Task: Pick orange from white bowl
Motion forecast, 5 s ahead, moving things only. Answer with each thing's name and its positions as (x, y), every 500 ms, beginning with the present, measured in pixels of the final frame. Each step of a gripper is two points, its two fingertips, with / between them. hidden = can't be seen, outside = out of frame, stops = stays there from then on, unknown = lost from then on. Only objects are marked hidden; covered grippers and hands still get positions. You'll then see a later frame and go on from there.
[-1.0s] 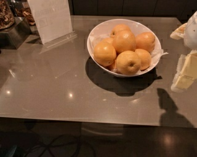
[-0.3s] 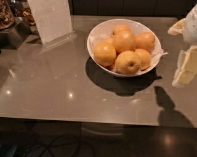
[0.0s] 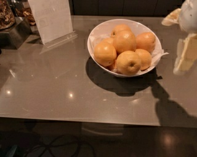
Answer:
robot gripper: (162, 23)/(176, 73) (162, 8)/(178, 56) (160, 4)/(175, 52) (159, 10)/(172, 53) (159, 11)/(171, 54) (153, 17)/(163, 57) (149, 22)/(159, 59) (146, 26)/(157, 61) (143, 30)/(155, 62) (143, 31)/(152, 59) (143, 30)/(152, 59)

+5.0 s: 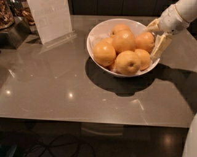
orange: (145, 42) (144, 43) (144, 42) (144, 42) (145, 42) (145, 42) (145, 42) (145, 42) (145, 39) (149, 33) (153, 29)
robot gripper: (143, 30)/(152, 59) (144, 31)/(149, 55) (143, 32)/(148, 52) (143, 32)/(148, 52) (144, 32)/(150, 52) (143, 32)/(149, 53) (144, 34)/(149, 54) (145, 34)/(149, 54) (145, 31)/(147, 50) (150, 24)/(147, 46) (155, 20)/(150, 43)

